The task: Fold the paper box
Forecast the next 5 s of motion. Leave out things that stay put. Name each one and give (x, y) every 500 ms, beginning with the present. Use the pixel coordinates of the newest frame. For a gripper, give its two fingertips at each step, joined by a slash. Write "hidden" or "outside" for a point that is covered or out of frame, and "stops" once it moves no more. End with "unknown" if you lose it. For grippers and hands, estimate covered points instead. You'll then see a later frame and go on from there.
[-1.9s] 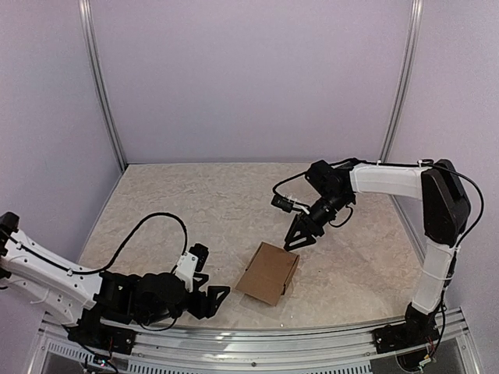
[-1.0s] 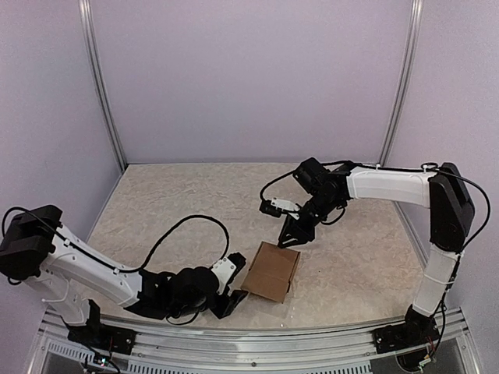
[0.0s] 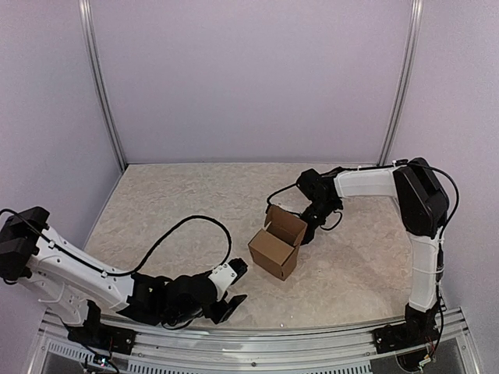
brown cardboard box: (277, 245) (278, 248) (280, 249) (281, 252) (282, 254) (284, 255) (287, 256) (295, 259) (311, 267) (327, 274) (329, 279)
robot's left gripper: (231, 280)/(245, 296) (230, 255)/(245, 269) (254, 236)/(268, 249) (262, 235)/(275, 248) (266, 234)/(278, 247) (264, 227)/(275, 243) (249, 228)/(269, 226) (265, 253)/(281, 249) (300, 244)/(316, 246) (320, 252)/(338, 262) (312, 270)/(330, 285)
robot's right gripper: (283, 248)/(284, 247) (287, 244)/(288, 242) (297, 230)/(300, 226) (297, 238)/(298, 233) (299, 243)/(300, 238) (313, 244)/(312, 238) (318, 251)/(317, 245) (325, 252)/(326, 244) (366, 253)/(369, 244) (379, 257)/(383, 248) (376, 256)/(377, 241)

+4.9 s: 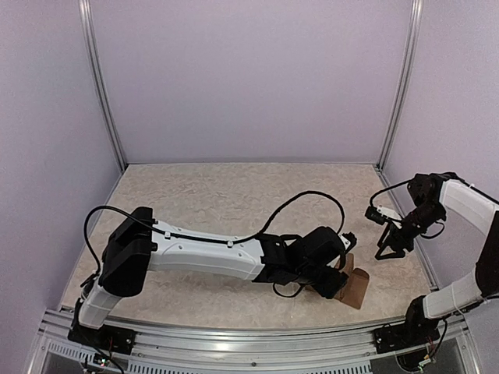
brown cardboard box: (334, 277) (317, 282) (313, 289) (302, 281) (290, 271) (291, 265) (292, 258) (292, 258) (295, 259) (301, 264) (306, 267)
robot's left gripper: (327, 268)/(344, 283) (279, 266)/(300, 278) (258, 271)/(279, 282) (229, 259)/(251, 265) (239, 274)/(260, 276) (252, 253)/(271, 253) (276, 224)/(291, 225) (258, 221)/(277, 228) (256, 262)/(275, 269) (267, 278)/(281, 286) (269, 273)/(276, 277)
robot's right gripper: (377, 257)/(380, 245) (351, 266)/(344, 243) (332, 286)/(326, 272) (309, 272)/(307, 259) (314, 252)/(315, 233) (321, 256)/(322, 248) (326, 271)/(326, 261) (311, 234)/(312, 219) (294, 239)/(296, 229) (311, 246)/(315, 238) (319, 248)/(323, 239)

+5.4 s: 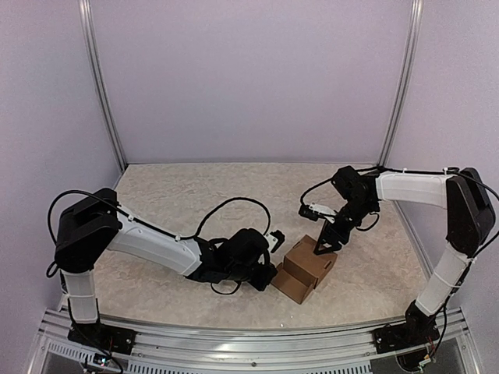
brown cardboard box: (306, 268) (305, 269) (306, 269) (308, 269) (308, 269) (309, 269) (306, 267) (302, 264) (299, 263) stops
robot's left gripper: (271, 270)/(276, 273) (273, 261)/(281, 267) (305, 276)/(316, 287) (304, 293)/(309, 298) (305, 296)/(306, 296) (306, 296)/(306, 296) (306, 296)/(306, 296) (294, 290)/(295, 292) (271, 290)/(278, 302) (251, 267)/(264, 275) (249, 260)/(260, 267)
robot's right gripper: (316, 253)/(319, 243) (315, 255)/(319, 245) (315, 254)/(319, 245) (316, 256)/(320, 247) (317, 256)/(321, 247) (317, 257)/(321, 248) (317, 258)/(321, 249) (322, 254)/(327, 246) (321, 255)/(325, 248) (321, 252)/(326, 243) (311, 272)/(310, 251)

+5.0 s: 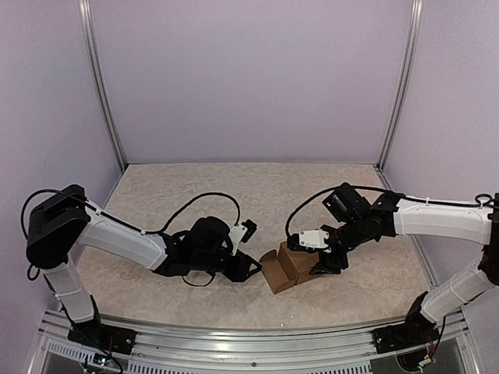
brown cardboard box: (297, 263) (296, 263) (296, 263) (296, 264) (295, 265) (292, 271) stops
robot's left gripper: (249, 260)/(260, 267) (248, 266)/(258, 271) (255, 265)/(266, 264) (260, 264)/(269, 259) (261, 260)/(272, 258) (251, 259)/(259, 265) (252, 276)/(258, 284) (258, 278)/(262, 282) (262, 281)/(262, 281) (263, 277)/(263, 277) (264, 275)/(264, 275)
robot's right gripper: (311, 272)/(310, 251) (304, 276)/(302, 255) (303, 277)/(301, 256) (304, 278)/(302, 257) (304, 279)/(301, 258) (306, 284)/(301, 265) (308, 286)/(302, 265) (307, 291)/(300, 271) stops

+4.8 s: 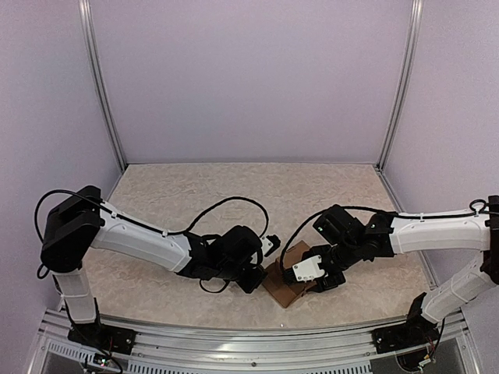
robot's right gripper: (308, 291)/(300, 270) (307, 291)/(299, 270) (303, 291)/(297, 270) (301, 289)/(296, 267) (300, 289)/(295, 267) (300, 287)/(294, 268) (301, 289)/(294, 269) (298, 287)/(293, 267) stops

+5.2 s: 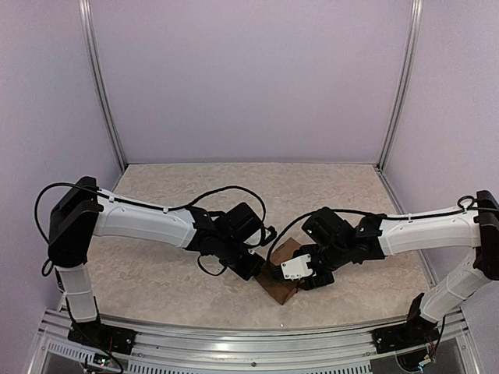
robot's left gripper: (259, 272)/(259, 273) (262, 270)/(263, 270) (262, 269)/(263, 270) (264, 265)/(266, 266) (263, 257)/(272, 262) (240, 287)/(251, 291) (248, 280)/(260, 276) (254, 280)/(266, 274) (257, 282)/(268, 274) (261, 279)/(272, 272) (265, 277)/(275, 271)

